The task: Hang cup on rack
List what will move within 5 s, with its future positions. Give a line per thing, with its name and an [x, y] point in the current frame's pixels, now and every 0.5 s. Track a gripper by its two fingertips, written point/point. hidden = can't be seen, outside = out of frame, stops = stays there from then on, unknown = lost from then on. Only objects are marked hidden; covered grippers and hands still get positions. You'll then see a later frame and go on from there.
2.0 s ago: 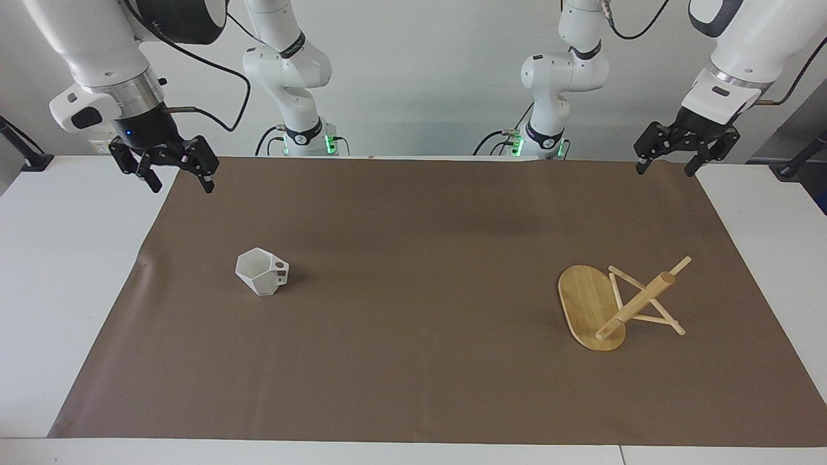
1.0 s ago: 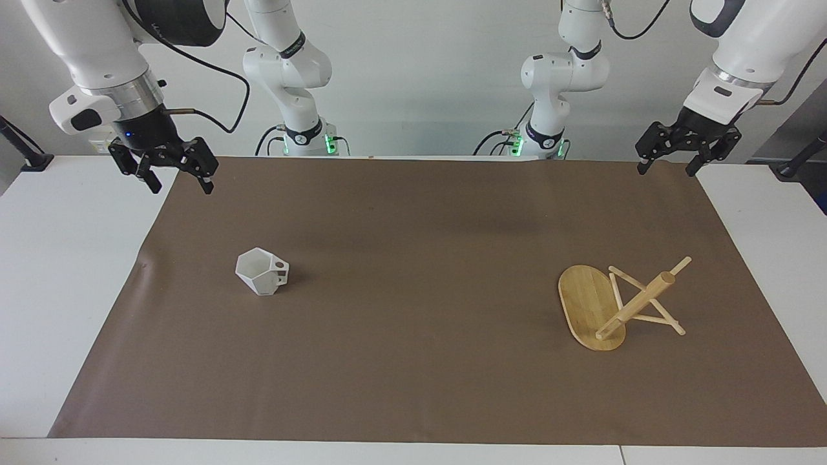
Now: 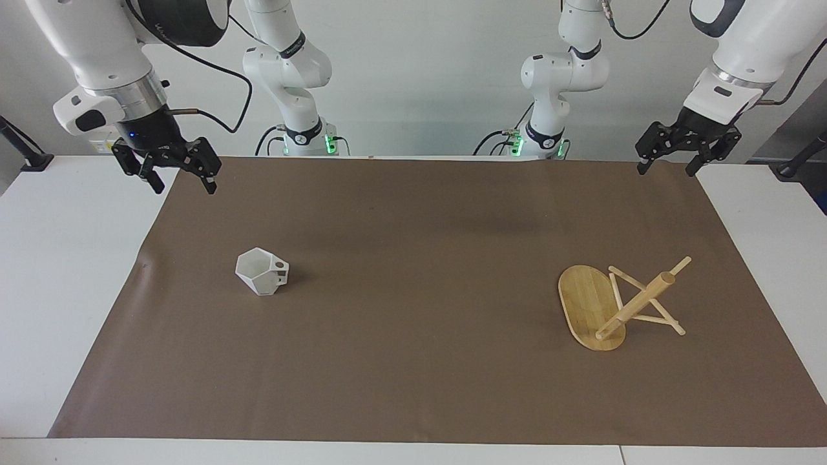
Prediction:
robot's right gripper: [162, 190]/[211, 191] [168, 185]/[215, 185] [169, 185]/[216, 185] [170, 185]/[217, 185] [170, 185]/[218, 185] [182, 212]/[226, 212] [200, 249]/[241, 248] [211, 266]/[250, 265] [216, 267]/[255, 263] stops

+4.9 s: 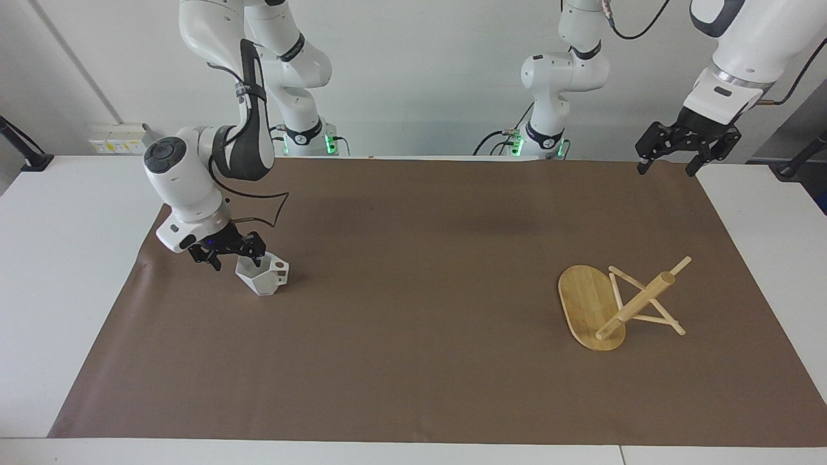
white faceted cup: [261, 271] [262, 271] [262, 271] [263, 272] [301, 255] [400, 239] [479, 189] [522, 153] [533, 144] stops
robot's left gripper: [643, 171]/[688, 172] [643, 171]/[688, 172] [642, 170]/[687, 172] [641, 171]/[684, 168] [631, 176]/[658, 162] [631, 172]/[647, 155] [612, 175]/[611, 152] [598, 183]/[584, 155] [593, 177]/[576, 146] [580, 179]/[561, 147] [564, 181]/[546, 149]
robot's right gripper: [221, 268]/[257, 265] [233, 269]/[249, 269] [238, 270]/[244, 270] [241, 270]/[242, 270] [276, 255]/[277, 254] [376, 241]/[377, 240] [459, 193]/[460, 192] [498, 155]/[499, 154] [504, 152]/[506, 151] stops

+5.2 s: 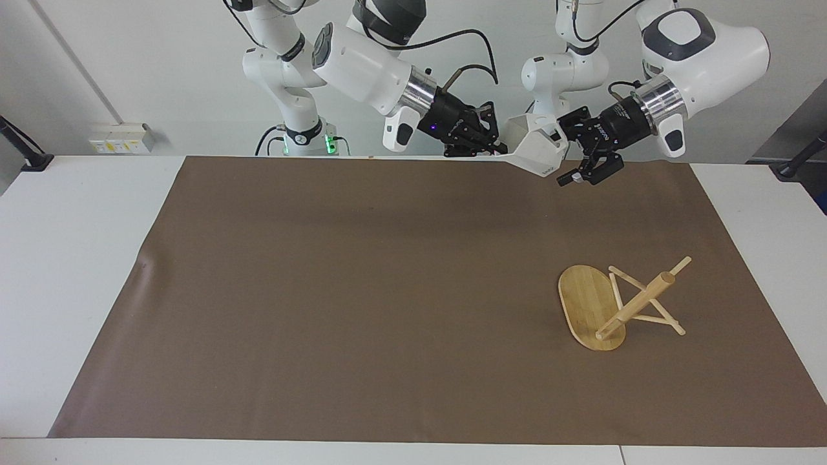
white faceted cup: [534, 145] [535, 145] [539, 143] [539, 143] [541, 144] [545, 148] [547, 152] [555, 179] [562, 219] [562, 253] [581, 269]
robot's left gripper: [560, 181]/[542, 149] [557, 181]/[539, 149] [547, 178]/[536, 155] [548, 178]/[536, 155] [549, 179]/[537, 156] [555, 183]/[542, 159] [558, 185]/[546, 162] [576, 201]/[558, 177] [577, 232]/[553, 212] [576, 261]/[550, 244] [592, 274]/[564, 261]
robot's right gripper: [504, 153]/[505, 152] [505, 153]/[507, 151] [510, 153]/[512, 152] [510, 153]/[512, 152] [512, 154]/[513, 153] [503, 159]/[521, 145] [487, 166]/[521, 139] [377, 213]/[414, 200] [246, 222]/[288, 226] [172, 204]/[215, 210] [161, 185]/[206, 192]

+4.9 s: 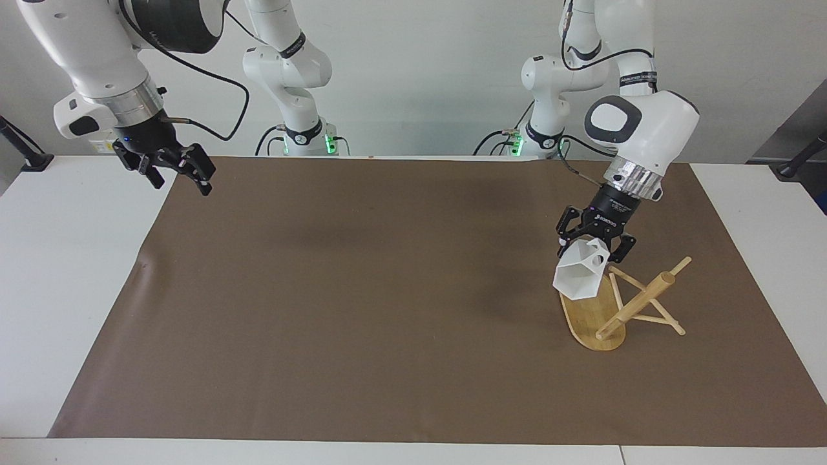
white faceted cup: [580, 269] [584, 275] [587, 279] [594, 283] [600, 285] [611, 287] [614, 292] [614, 300] stops
robot's left gripper: [591, 273]/[563, 259] [590, 278]/[562, 266] [592, 280]/[564, 268] [598, 284]/[570, 273] [604, 286]/[576, 276] [614, 287]/[586, 278] [618, 288]/[590, 279] [627, 287]/[588, 275] [618, 284]/[580, 269] [631, 256]/[589, 236] [634, 230]/[600, 205]

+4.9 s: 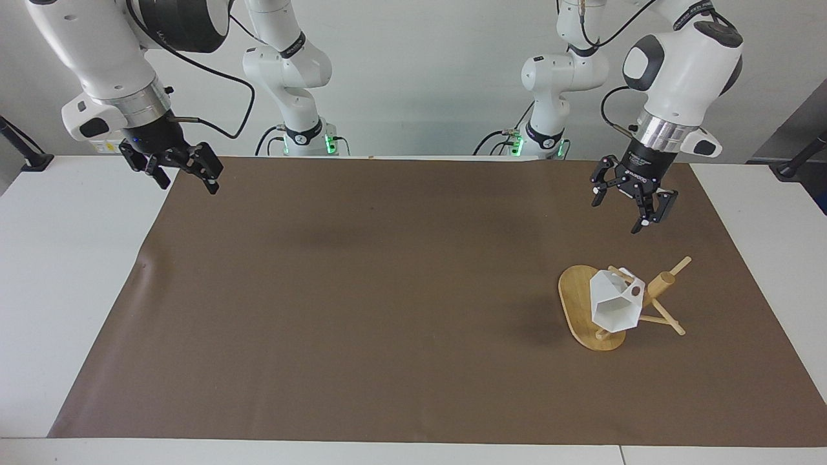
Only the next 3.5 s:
robot's left gripper: [635, 231]/[598, 206] [631, 221]/[623, 195] [647, 207]/[665, 190] [644, 183]/[684, 177] [648, 178]/[693, 175] [642, 176]/[687, 173] [638, 158]/[683, 158] [638, 163]/[683, 163]

